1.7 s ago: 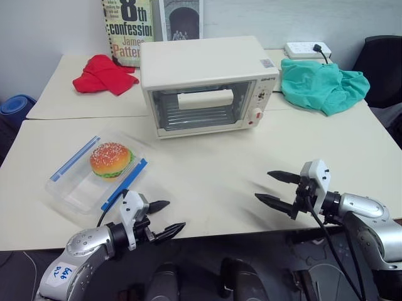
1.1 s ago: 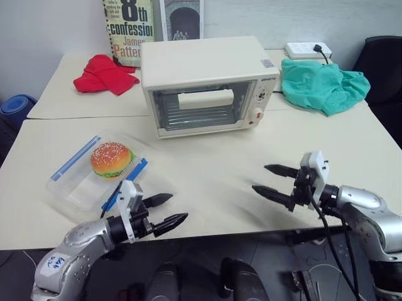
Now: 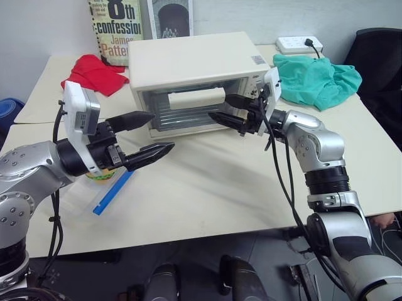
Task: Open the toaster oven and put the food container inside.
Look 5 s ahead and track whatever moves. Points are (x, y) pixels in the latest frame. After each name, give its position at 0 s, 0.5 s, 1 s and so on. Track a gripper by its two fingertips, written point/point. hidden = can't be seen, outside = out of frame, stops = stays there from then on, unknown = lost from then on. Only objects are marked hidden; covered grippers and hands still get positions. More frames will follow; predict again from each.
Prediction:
glass toaster oven door with white handle: (193, 105) (195, 114) (197, 123) (200, 133) (203, 146) (204, 153) stops
clear plastic container with blue clips: (88, 176) (87, 176) (86, 177) (88, 176) (93, 174) (94, 174) (91, 175) (90, 175) (89, 175) (95, 169) (101, 161)
sesame bun hamburger: (101, 162) (101, 163) (101, 163) (102, 162) (106, 161) (107, 160) (105, 161) (104, 161) (103, 161) (108, 156) (114, 148)
left gripper: (155, 115)/(175, 144) (162, 113)/(172, 132) (169, 111)/(169, 120) (180, 127)/(176, 132) (192, 153)/(188, 156) (188, 155)/(188, 162) (161, 152)/(165, 164) (122, 167)/(123, 179) (82, 181)/(81, 194) (75, 187)/(71, 199) (85, 178)/(76, 191)
right gripper: (223, 98)/(208, 114) (225, 111)/(209, 128) (227, 125)/(211, 143) (236, 141)/(222, 161) (251, 155)/(241, 180) (252, 152)/(244, 180) (243, 147)/(237, 177) (230, 149)/(228, 178) (218, 150)/(220, 179) (217, 149)/(218, 178) (223, 148)/(222, 178)

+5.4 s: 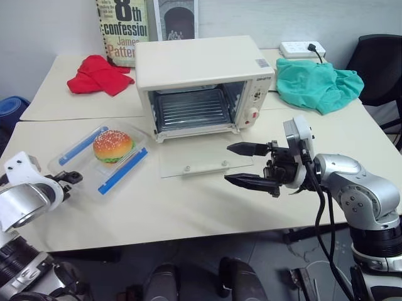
clear plastic container with blue clips: (100, 159) (92, 163) (92, 166) (90, 168) (98, 171) (136, 165) (175, 159) (190, 153) (198, 155) (204, 153) (199, 138)
sesame bun hamburger: (113, 147) (106, 151) (105, 153) (104, 155) (114, 160) (149, 157) (184, 154) (200, 149) (209, 151) (215, 151) (209, 135)
left gripper: (82, 176)/(72, 187) (72, 177)/(59, 189) (74, 178)/(61, 190) (74, 187)/(70, 190) (76, 183)/(72, 186) (109, 175)/(108, 181) (142, 167)/(144, 176) (155, 152)/(158, 158) (158, 137)/(162, 141) (168, 153)/(170, 155) (196, 176)/(196, 179)
right gripper: (227, 147)/(224, 177) (226, 149)/(223, 177) (225, 148)/(222, 176) (226, 149)/(222, 176) (234, 151)/(231, 178) (243, 147)/(237, 174) (251, 144)/(242, 170) (250, 158)/(244, 179) (247, 174)/(242, 190) (239, 185)/(237, 191) (232, 160)/(232, 162)

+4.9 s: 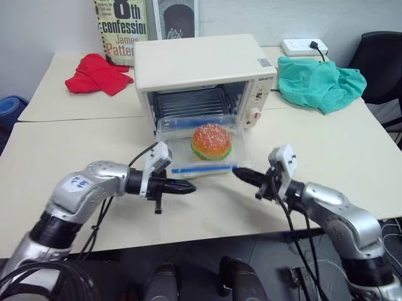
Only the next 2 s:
glass toaster oven door with white handle: (202, 156) (199, 156) (196, 156) (194, 153) (192, 148)
clear plastic container with blue clips: (200, 145) (192, 112) (185, 106) stops
sesame bun hamburger: (211, 142) (202, 106) (195, 100) stops
left gripper: (195, 186)/(196, 189) (198, 137)/(198, 140) (175, 126)/(177, 130) (140, 126)/(148, 140) (119, 124)/(134, 156)
right gripper: (233, 169)/(232, 171) (229, 123)/(228, 125) (232, 139)/(231, 141) (239, 166)/(238, 168) (234, 147)/(233, 149)

